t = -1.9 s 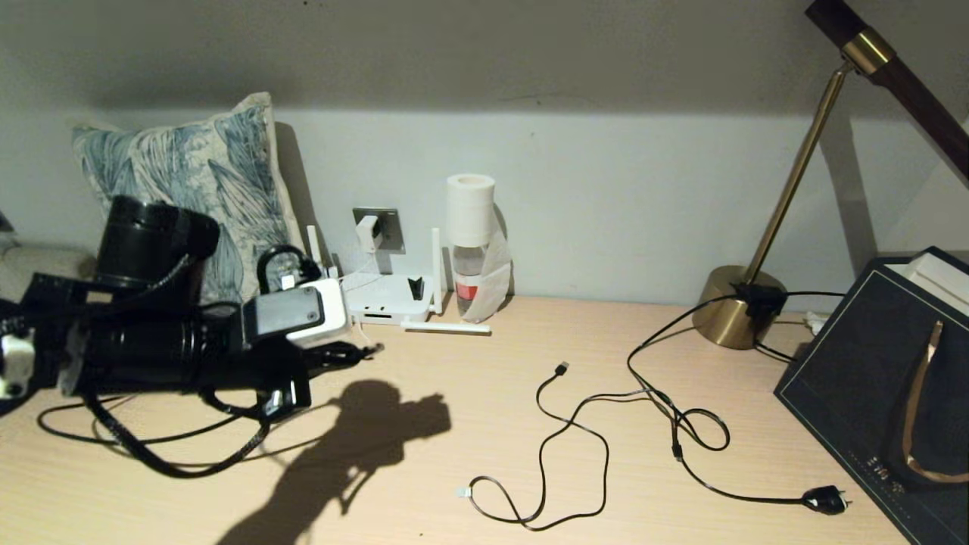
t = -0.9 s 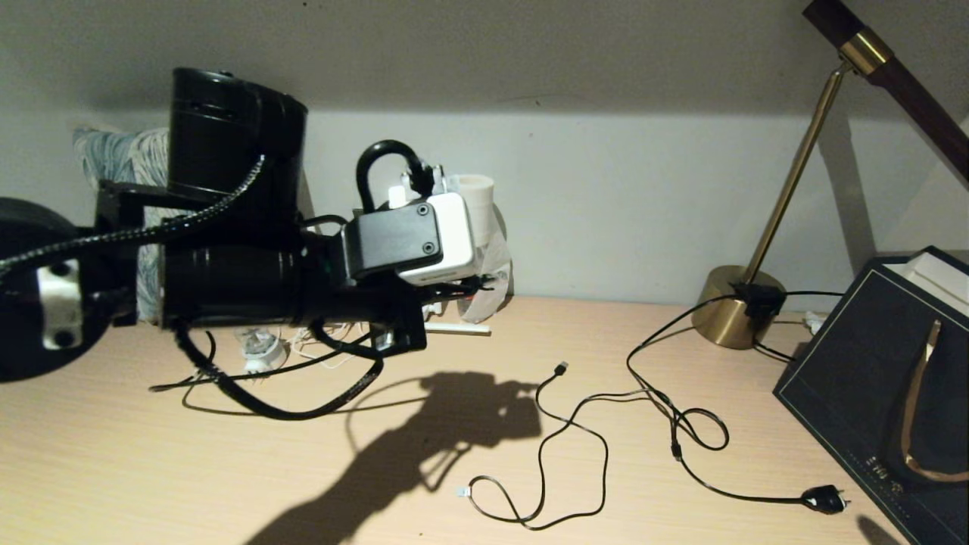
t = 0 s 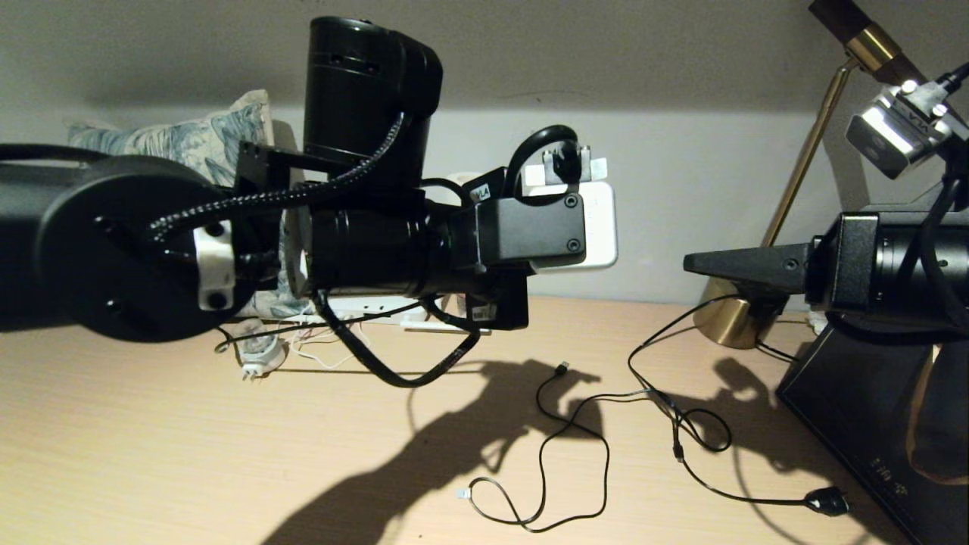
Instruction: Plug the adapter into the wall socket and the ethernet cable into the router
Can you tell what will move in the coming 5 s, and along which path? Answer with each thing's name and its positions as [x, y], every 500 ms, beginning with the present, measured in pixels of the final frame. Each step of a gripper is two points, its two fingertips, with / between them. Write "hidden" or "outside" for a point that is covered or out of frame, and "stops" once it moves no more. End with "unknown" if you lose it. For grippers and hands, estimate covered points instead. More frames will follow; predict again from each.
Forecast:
black ethernet cable: [356, 315] [361, 310] [367, 307] [374, 305] [381, 303] [388, 301] [394, 300] [408, 301] [409, 297] [401, 282] [394, 265]
left gripper: [581, 247]/[581, 254] [582, 236]/[582, 245] [596, 237]/[596, 246] [618, 249]/[618, 258] [627, 252]/[627, 261] [636, 253]/[636, 262] [643, 252]/[643, 261] [625, 219]/[620, 276] [611, 239]/[610, 334] [584, 181]/[602, 301] [570, 114]/[599, 262]
right gripper: [684, 260]/[687, 268] [642, 252]/[645, 259] [618, 250]/[623, 260] [622, 253]/[629, 267] [626, 254]/[631, 268] [632, 260]/[635, 270] [636, 266]/[637, 274] [633, 272]/[635, 280] [637, 266]/[638, 273] [640, 237]/[641, 249] [648, 201]/[647, 217]

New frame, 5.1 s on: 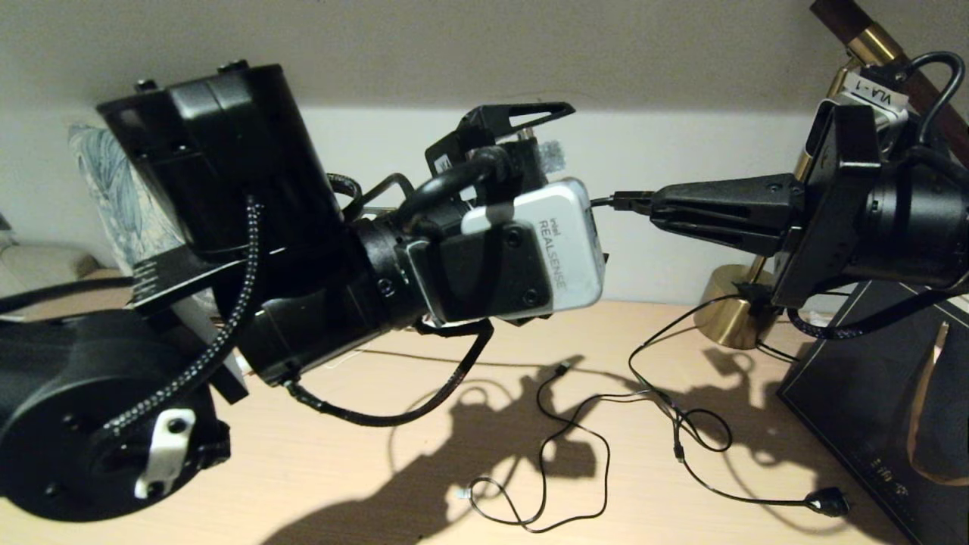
black ethernet cable: [394, 263] [417, 270] [424, 272] [430, 274] [431, 274] [431, 274] [431, 277] [431, 277] [431, 281] [431, 284] [378, 306]
left gripper: [574, 107]/[600, 260] [621, 90]/[649, 250] [650, 118]/[665, 279] [636, 111]/[652, 266] [650, 112]/[663, 272] [669, 115]/[678, 282] [666, 117]/[677, 282] [687, 172]/[691, 256] [692, 209]/[696, 231] [693, 215]/[698, 227] [575, 150]/[583, 163]
right gripper: [651, 195]/[650, 212] [674, 194]/[670, 222] [683, 203]/[678, 229] [695, 207]/[691, 232] [698, 207]/[693, 233] [698, 208]/[693, 233] [697, 212]/[692, 238] [697, 212]/[692, 238] [699, 212]/[695, 238] [708, 193]/[697, 256] [784, 226]/[790, 283]

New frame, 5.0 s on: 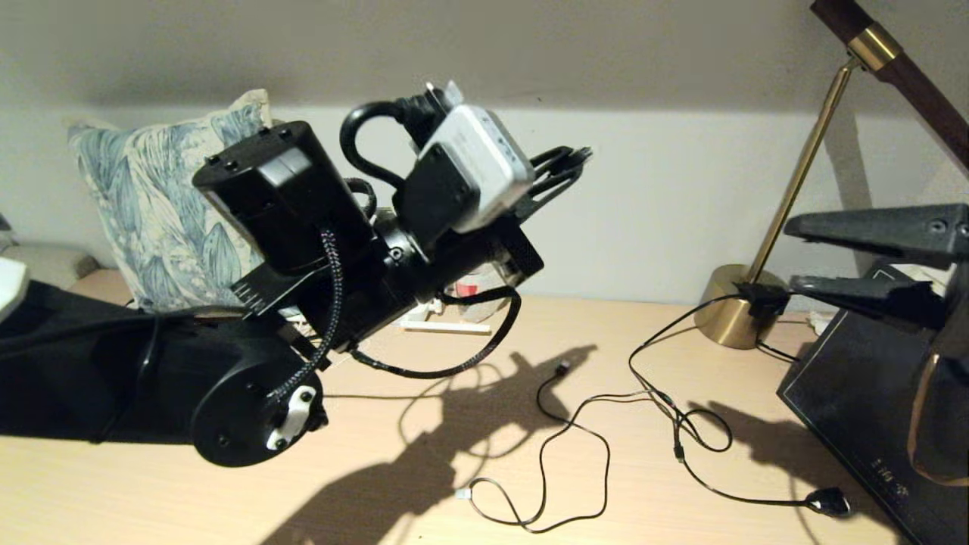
black ethernet cable: [378, 306] [329, 368] [297, 397] [274, 412] [254, 424] [247, 427] [216, 442] [204, 451] [201, 451] stops
left gripper: [575, 150]/[583, 163] [480, 204]/[485, 213] [432, 238]/[438, 244] [403, 253]/[409, 258] [378, 265]/[384, 269] [370, 272]/[376, 276] [355, 301]/[361, 304] [352, 315]/[358, 318] [355, 317]/[361, 320] [346, 324]/[352, 327] [346, 322]/[352, 325]

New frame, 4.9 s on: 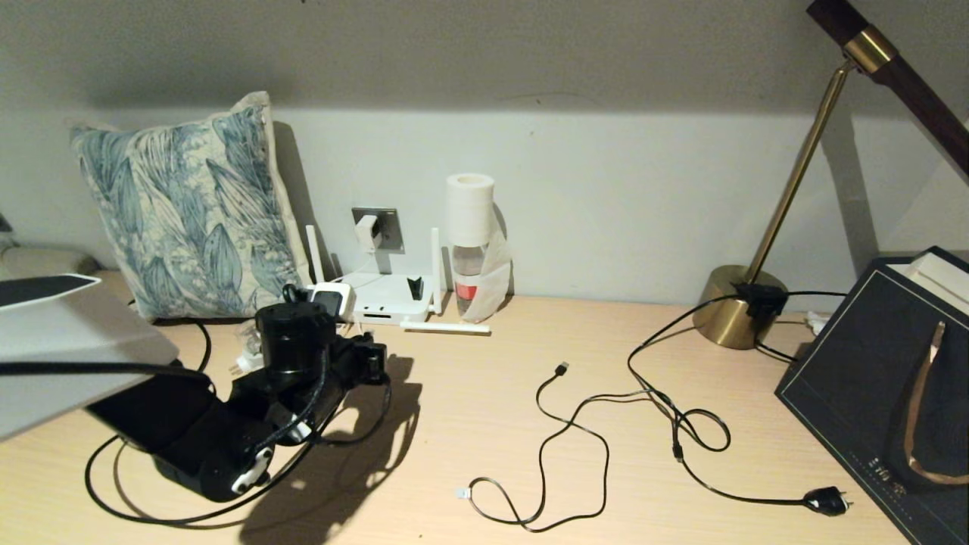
black ethernet cable: [194, 457] [196, 447] [204, 439] [215, 433] [221, 430] stops

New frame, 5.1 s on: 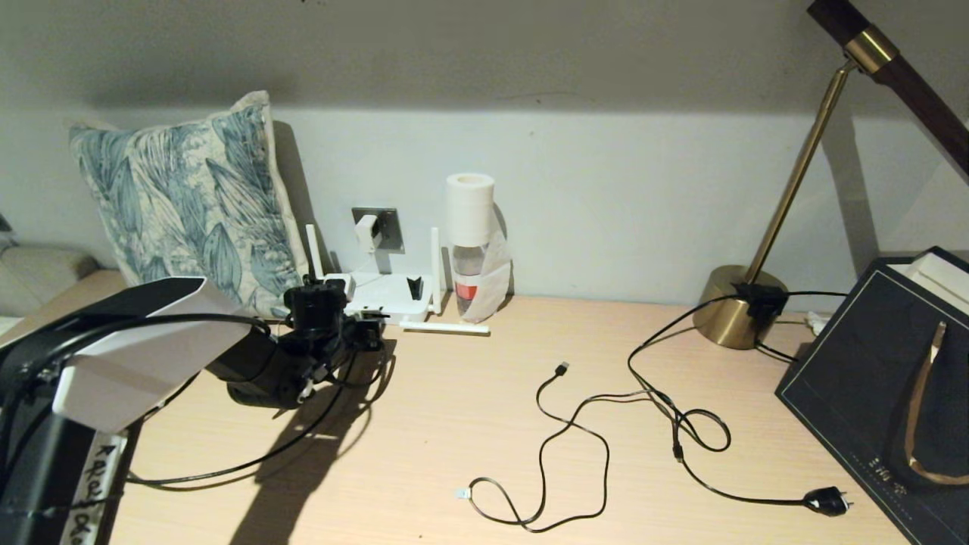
left gripper: [359, 319]/[365, 322] [359, 319]/[365, 322] [359, 318]/[365, 321] [356, 317]/[362, 320] [354, 316]/[360, 319] [354, 316]/[360, 319] [354, 315]/[360, 318] [353, 315]/[359, 318] [352, 315]/[360, 318] [344, 315]/[368, 318] [333, 312]/[375, 317]

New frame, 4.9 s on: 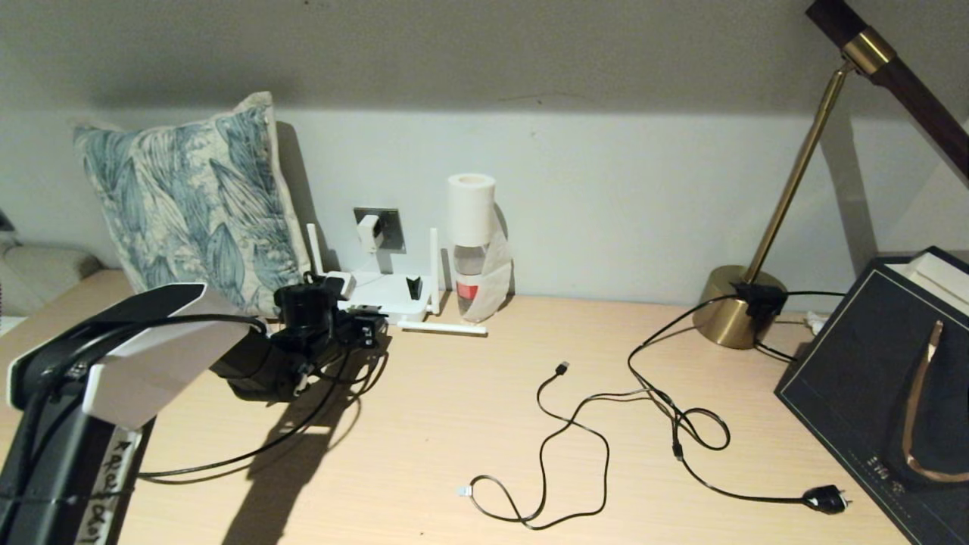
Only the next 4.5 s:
left gripper: [336, 315]/[377, 319] [323, 304]/[369, 310] [306, 291]/[357, 297] [263, 291]/[313, 293] [157, 360]/[181, 365] outside outside outside outside outside

